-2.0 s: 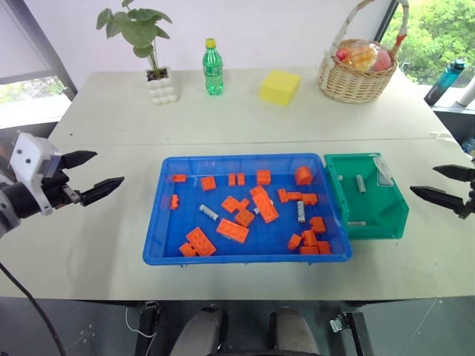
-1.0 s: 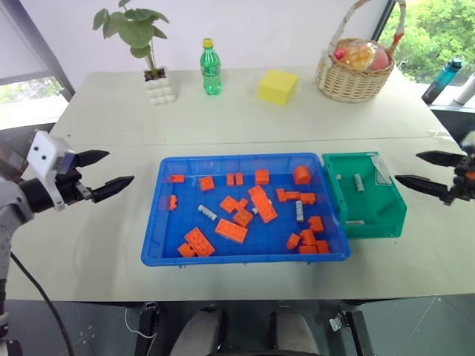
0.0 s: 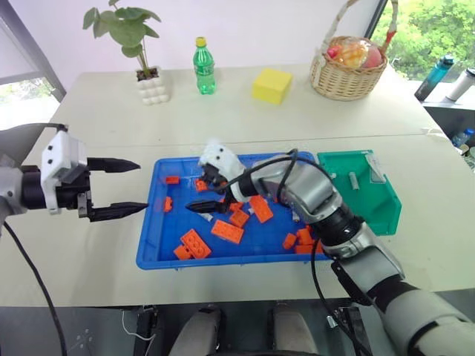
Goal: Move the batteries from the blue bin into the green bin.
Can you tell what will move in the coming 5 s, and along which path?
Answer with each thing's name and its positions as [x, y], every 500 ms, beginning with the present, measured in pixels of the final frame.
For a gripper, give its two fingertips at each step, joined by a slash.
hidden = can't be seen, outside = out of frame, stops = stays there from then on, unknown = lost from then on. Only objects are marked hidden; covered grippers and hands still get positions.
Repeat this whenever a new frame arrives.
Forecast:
grey battery: [204, 214] [203, 204] [203, 191] [258, 166] [347, 188] [346, 189] [345, 190] [344, 191] hidden [342, 191] hidden
grey battery: [258, 208] [256, 208] [255, 208] [255, 208] [256, 208] [257, 208] [257, 208] [257, 208] [252, 205] stops
long orange brick: [260, 208] [259, 207] [258, 207] [258, 207] [258, 206] [259, 206] [260, 206] [260, 205] [262, 189] [183, 208] [177, 210]
left gripper: [141, 167]/[148, 205] [146, 167]/[153, 206] [151, 168]/[158, 207] [163, 168]/[169, 207] [173, 162]/[178, 200] [177, 164]/[181, 202] [181, 166]/[185, 204] [187, 164]/[190, 203] [195, 168]/[199, 207] [196, 168]/[202, 209] [194, 174]/[199, 212]
right gripper: [197, 180]/[185, 207] [203, 187]/[193, 204] [205, 186]/[201, 195] [262, 159]/[253, 166] [367, 166]/[344, 177] [320, 179]/[301, 195] [274, 192]/[257, 213] [261, 200]/[249, 215] [269, 185]/[256, 197] [194, 187]/[186, 212] [257, 178]/[254, 210]

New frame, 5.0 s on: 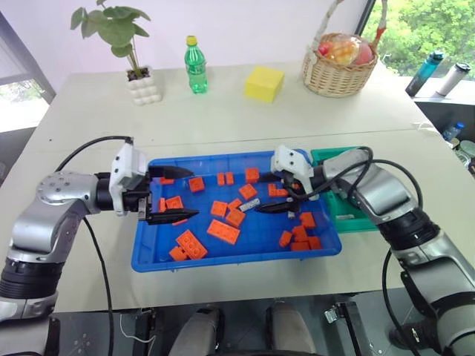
grey battery: [249, 205] [252, 205] [255, 205] [255, 208] [256, 216] [293, 211] [331, 205] hidden hidden hidden hidden
grey battery: [290, 208] hidden hidden hidden hidden hidden [299, 210] [302, 211] [301, 211] [302, 211] [306, 210]
long orange brick: [177, 210] [180, 209] [181, 208] [183, 208] [183, 208] [185, 207] [186, 207] [189, 206] [189, 206] [189, 206] [192, 208]
small orange brick: [272, 190] [276, 192] [278, 192] hidden hidden hidden [281, 191] [284, 191] stops
left gripper: [194, 174]/[199, 212] [194, 170]/[199, 208] [194, 166]/[200, 204] [195, 165]/[200, 203] [195, 166]/[200, 205] [194, 164]/[200, 202] [193, 162]/[200, 199] [194, 162]/[201, 199] [194, 162]/[202, 199] [195, 159]/[203, 197] [198, 154]/[204, 193]
right gripper: [257, 178]/[254, 210] [259, 183]/[256, 214] [258, 186]/[259, 218] [252, 196]/[252, 226] [255, 211]/[253, 220] [293, 186]/[283, 200] [332, 162]/[312, 180] [318, 177]/[297, 194] [303, 195]/[281, 212] [301, 200]/[279, 221] [304, 197]/[284, 217]

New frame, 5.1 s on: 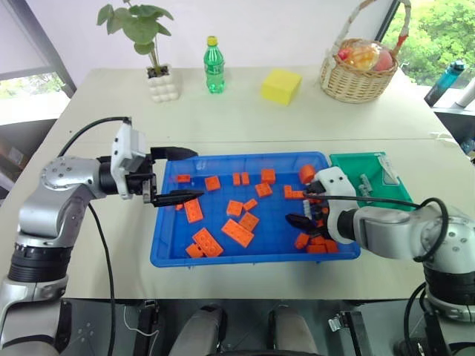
grey battery: [307, 210] [297, 208] [291, 205] [285, 202] [280, 201] [278, 202] [278, 202] [274, 196] [292, 175] [359, 176] [367, 202]
small orange brick: [288, 191] [285, 191] [283, 191] [282, 191] [281, 190] [279, 188] [276, 191] [274, 187] [276, 186] stops
left gripper: [198, 154]/[204, 193] [198, 153]/[204, 192] [198, 154]/[205, 192] [198, 154]/[205, 192] [198, 154]/[205, 192] [198, 153]/[205, 191] [195, 151]/[203, 189] [196, 151]/[203, 189] [194, 150]/[201, 187] [182, 141]/[190, 177] [151, 132]/[163, 167]
right gripper: [304, 197]/[285, 217] [297, 197]/[276, 218] [293, 195]/[273, 210] [291, 197]/[273, 210] [288, 194]/[268, 205] [283, 182]/[257, 187] [282, 192]/[271, 201] [277, 190]/[271, 199] [297, 177]/[292, 184] [371, 168]/[362, 178] [409, 149]/[393, 174]

